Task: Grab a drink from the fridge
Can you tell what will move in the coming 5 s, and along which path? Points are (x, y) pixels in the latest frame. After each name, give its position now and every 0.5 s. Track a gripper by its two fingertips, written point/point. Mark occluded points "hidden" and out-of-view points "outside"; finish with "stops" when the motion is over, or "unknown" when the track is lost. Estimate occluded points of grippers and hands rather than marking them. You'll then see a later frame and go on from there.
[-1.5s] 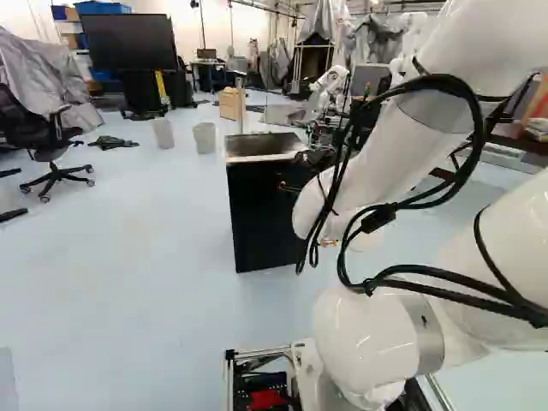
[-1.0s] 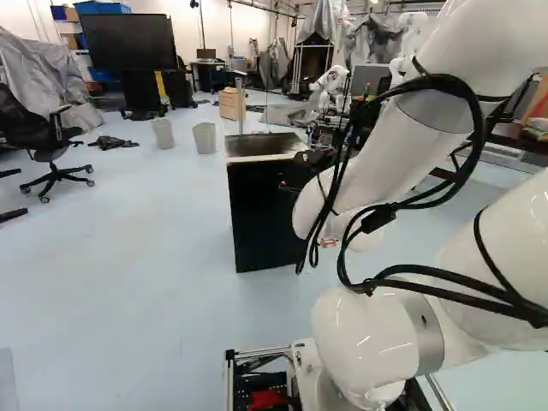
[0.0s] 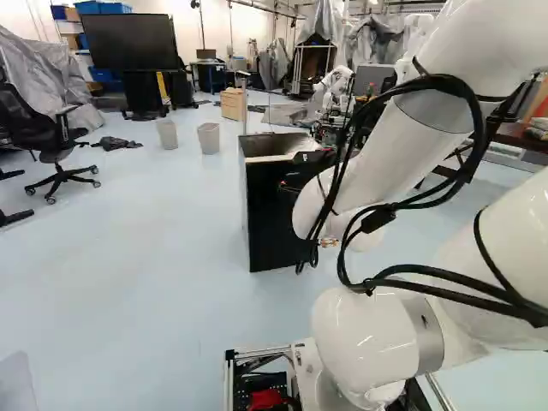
black mini fridge door: (287, 215) (296, 216) (306, 217) (315, 218) (323, 218) stops
robot's right gripper: (283, 184)/(321, 183) (283, 184)/(321, 183) (283, 184)/(321, 183) (283, 184)/(321, 183) (283, 184)/(321, 183) (282, 184)/(319, 183) (275, 178)/(311, 177) (272, 168)/(308, 170) (272, 163)/(307, 168) (273, 164)/(307, 172) (277, 167)/(309, 176)

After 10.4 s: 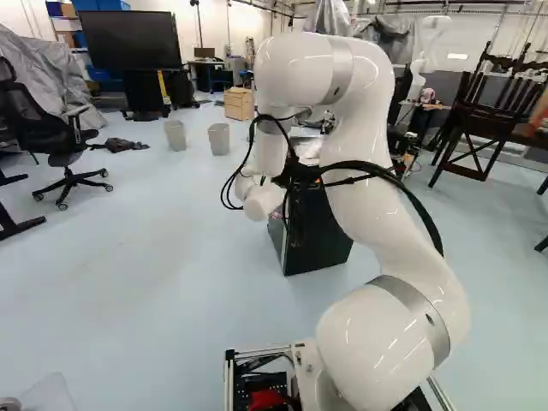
robot's right gripper: (290, 169)/(317, 181) (291, 171)/(320, 183) (295, 175)/(324, 186) (299, 179)/(330, 191) (289, 180)/(320, 191) (279, 176)/(308, 187) (275, 171)/(303, 183) (277, 170)/(304, 183) (281, 169)/(307, 183) (286, 169)/(311, 184) (291, 169)/(315, 185)

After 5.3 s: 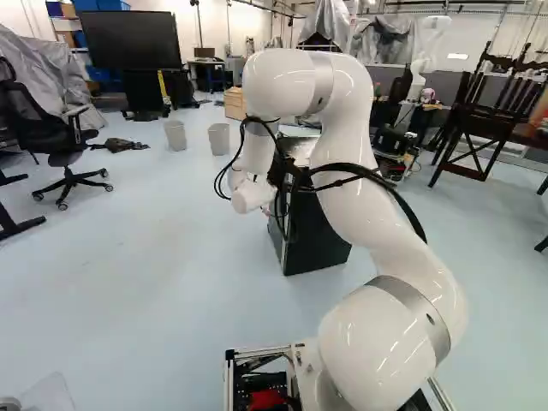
black mini fridge door: (325, 218) (325, 218) (325, 218) (325, 218) (325, 218) (325, 218) (325, 218) (325, 218) (325, 218) (327, 222) (332, 229)
robot's right gripper: (292, 169)/(316, 185) (294, 169)/(318, 185) (294, 170)/(318, 186) (294, 171)/(319, 187) (290, 171)/(315, 187) (285, 171)/(310, 186) (287, 170)/(312, 185) (291, 169)/(315, 185) (295, 168)/(319, 185) (302, 171)/(325, 188) (309, 176)/(332, 194)

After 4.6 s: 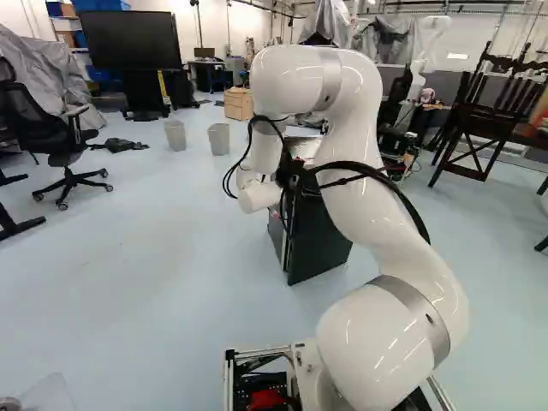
black mini fridge door: (328, 223) (333, 230) (337, 235) (340, 239) (341, 241) (344, 242) (349, 245) (357, 248) (367, 249) (379, 248) (391, 244)
robot's right gripper: (303, 172)/(327, 189) (310, 177)/(334, 195) (317, 183)/(342, 202) (326, 188)/(352, 208) (337, 192)/(364, 213) (348, 196)/(375, 218) (361, 199)/(388, 223) (378, 201)/(403, 227) (396, 204)/(419, 232) (413, 205)/(433, 235) (431, 205)/(446, 236)

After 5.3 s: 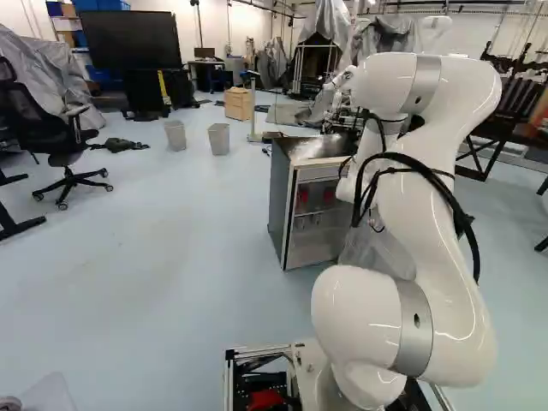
robot's right gripper: (441, 206)/(454, 237) (458, 206)/(467, 238) (463, 207)/(470, 239) (448, 199)/(468, 230) (425, 191)/(455, 217) (401, 184)/(435, 205) (379, 177)/(414, 192) (357, 176)/(391, 186) (336, 180)/(368, 186) (318, 186)/(348, 188) (316, 191)/(345, 193)

